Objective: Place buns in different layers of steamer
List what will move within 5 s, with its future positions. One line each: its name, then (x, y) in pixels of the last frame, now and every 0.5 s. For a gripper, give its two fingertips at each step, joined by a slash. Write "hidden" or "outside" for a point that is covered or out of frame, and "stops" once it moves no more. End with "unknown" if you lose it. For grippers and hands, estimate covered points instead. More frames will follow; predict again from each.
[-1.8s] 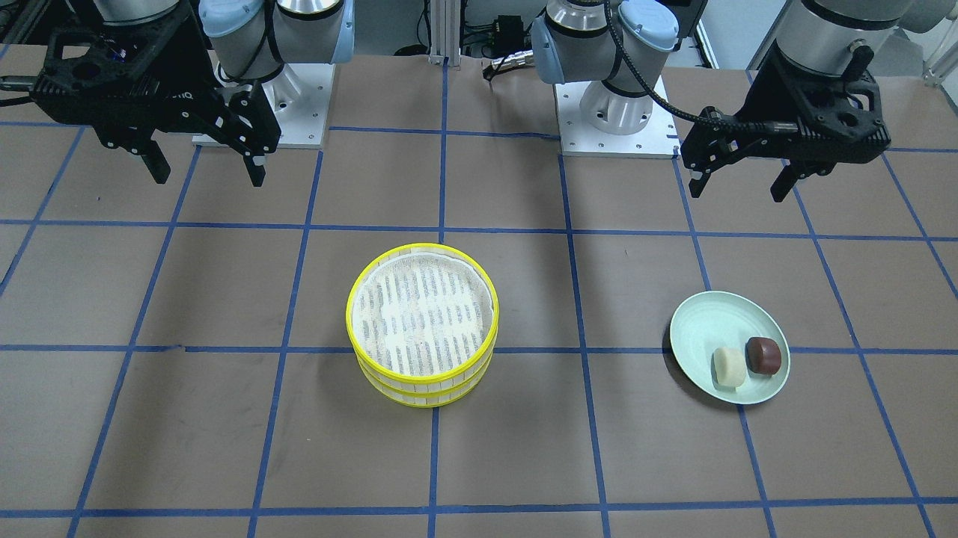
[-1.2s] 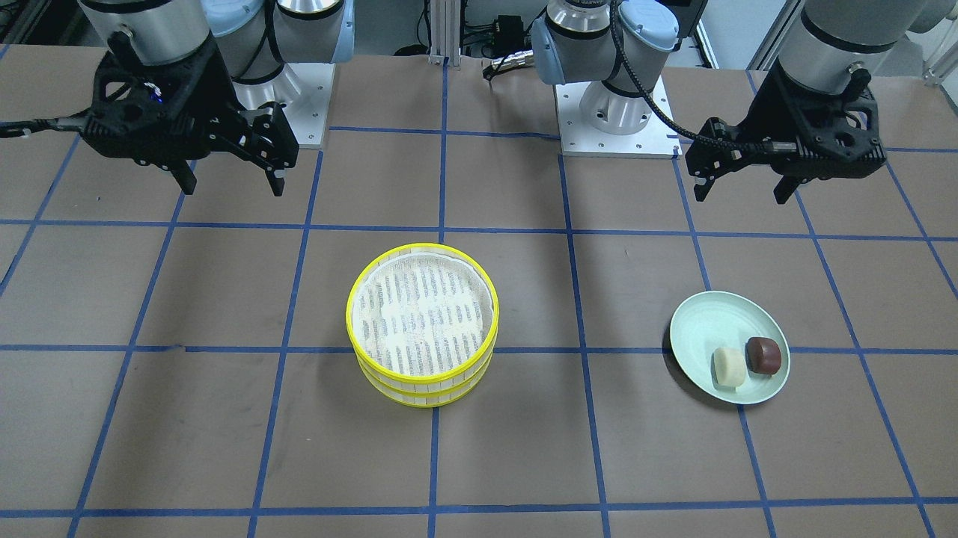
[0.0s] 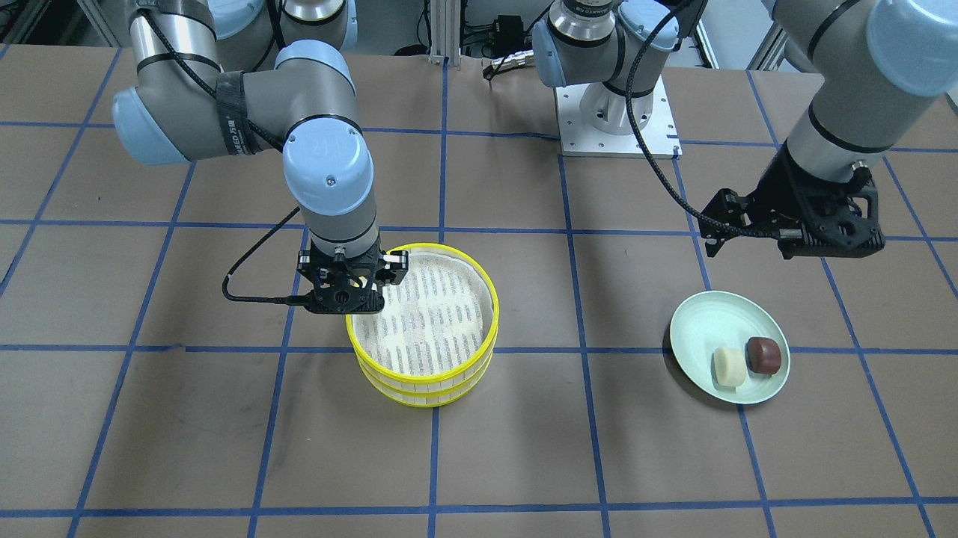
yellow-rimmed steamer tray: (422, 318) (429, 312) (423, 304) (371, 288) (282, 263) (222, 244) (224, 242) (227, 240) (232, 239) (237, 237) (240, 236)
white bun: (729, 366) (729, 366) (729, 366) (729, 366) (729, 366) (729, 366) (729, 366) (724, 365) (672, 359) (620, 352) (573, 342)
robot's left gripper: (780, 253)/(711, 252) (781, 304)/(716, 298) (778, 348)/(716, 338) (782, 359)/(723, 348) (777, 363)/(719, 351) (761, 370)/(708, 357) (748, 367)/(707, 357) (732, 363)/(722, 361) (726, 363)/(719, 363) (639, 349)/(633, 349) (538, 325)/(533, 324)
robot's right gripper: (382, 284)/(337, 284) (364, 282)/(354, 282) (356, 284)/(351, 284) (290, 289)/(284, 289) (162, 259)/(155, 260) (133, 240)/(126, 240) (136, 237)/(129, 238) (138, 237)/(131, 237) (139, 237)/(132, 237) (150, 234)/(144, 235) (153, 234)/(147, 234)

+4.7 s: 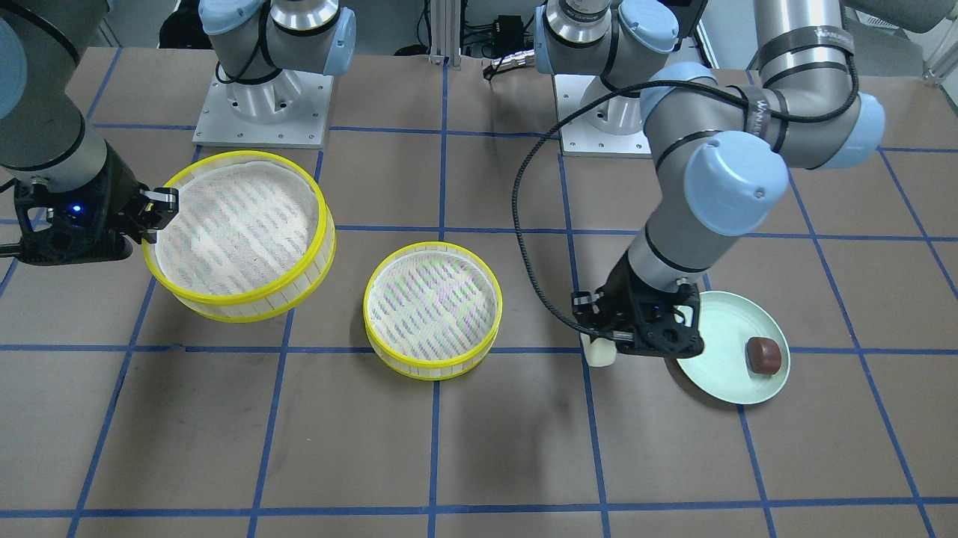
yellow-rimmed steamer tray: (239, 236) (240, 236) (241, 236) (241, 236) (259, 239) (278, 242) (310, 251) (358, 267) (406, 283) (432, 291) (432, 291)
white bun: (600, 350) (556, 337) (513, 324) (469, 311) (454, 315) (441, 319) (434, 321) hidden hidden hidden hidden
robot's left gripper: (599, 339)/(593, 339) (511, 317)/(506, 316) (475, 299)/(470, 298) (472, 300)/(442, 293) (480, 298)/(421, 285) (484, 293)/(424, 282) (604, 326)/(546, 325) (736, 338)/(677, 335) (792, 337)/(734, 330) (800, 342)/(747, 336) (790, 351)/(740, 346)
robot's right gripper: (153, 234)/(146, 235) (154, 234)/(147, 234) (154, 234)/(147, 234) (154, 234)/(147, 234) (161, 233)/(154, 233) (174, 233)/(168, 234) (275, 253)/(269, 253) (347, 282)/(342, 281) (354, 282)/(348, 282) (365, 281)/(360, 280) (362, 280)/(356, 279)

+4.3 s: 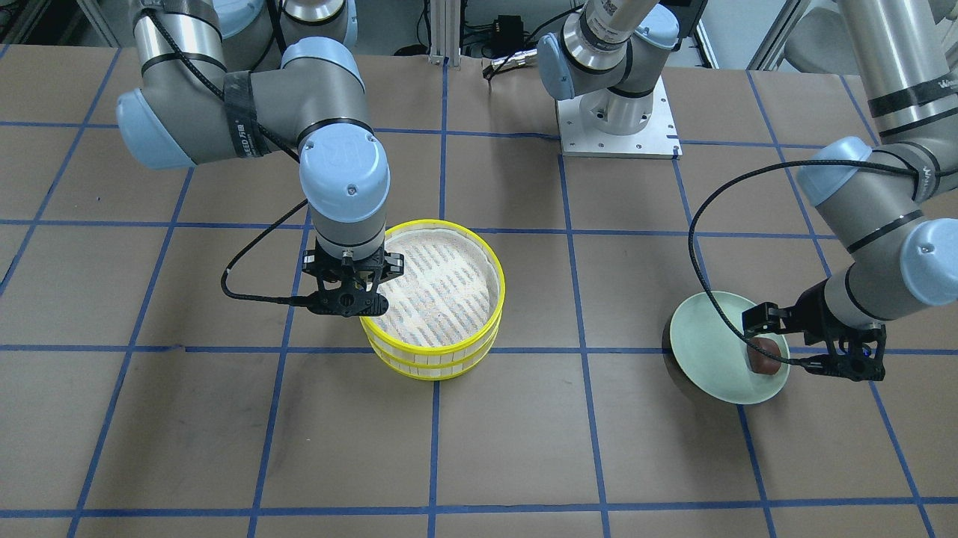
brown bun: (763, 356) (763, 356) (763, 356) (763, 356) (762, 356) (761, 356) (752, 355) (714, 351) (675, 348) (599, 328) (509, 303)
robot's left gripper: (801, 339)/(746, 333) (794, 347)/(742, 342) (790, 354)/(739, 349) (787, 357)/(739, 352) (788, 355)/(737, 348) (777, 356)/(743, 351) (765, 354)/(754, 353) (759, 361)/(753, 361) (698, 349)/(693, 350) (565, 315)/(560, 315) (473, 285)/(468, 285)
robot's right gripper: (358, 281)/(353, 281) (365, 280)/(360, 280) (361, 280)/(355, 280) (356, 285)/(350, 285) (354, 286)/(349, 286) (360, 284)/(355, 284) (360, 286)/(350, 286) (379, 281)/(318, 281) (353, 206)/(275, 205) (292, 198)/(206, 192) (259, 189)/(170, 179)

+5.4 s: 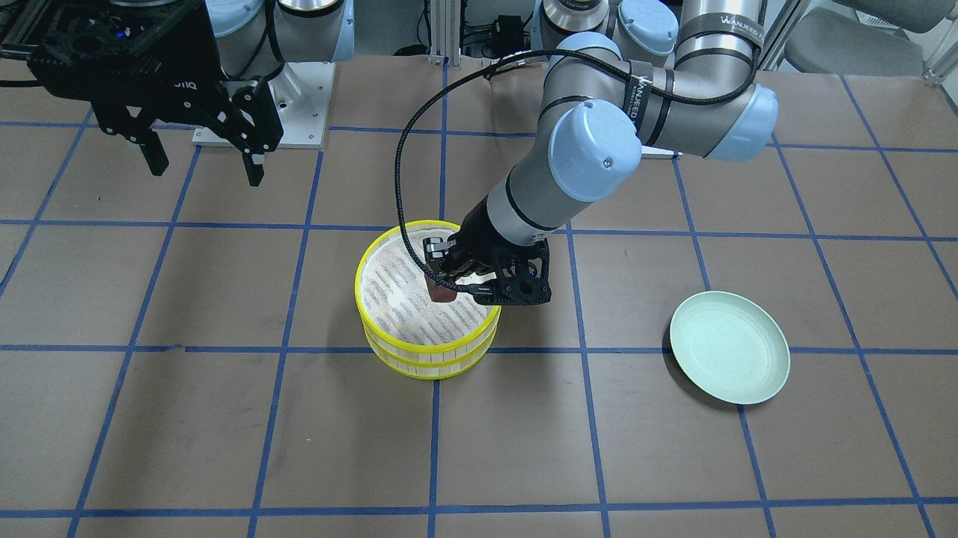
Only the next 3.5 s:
brown bun: (440, 284) (415, 286) (392, 289) (388, 290) stops
robot's left gripper: (445, 278)/(440, 278) (446, 264)/(404, 266) (464, 265)/(408, 271) (564, 293)/(504, 302) (704, 278)/(637, 285) (747, 215)/(675, 223) (737, 202)/(665, 208) (725, 200)/(652, 199)
robot's right gripper: (254, 183)/(167, 173) (268, 168)/(185, 160) (272, 167)/(189, 159) stops

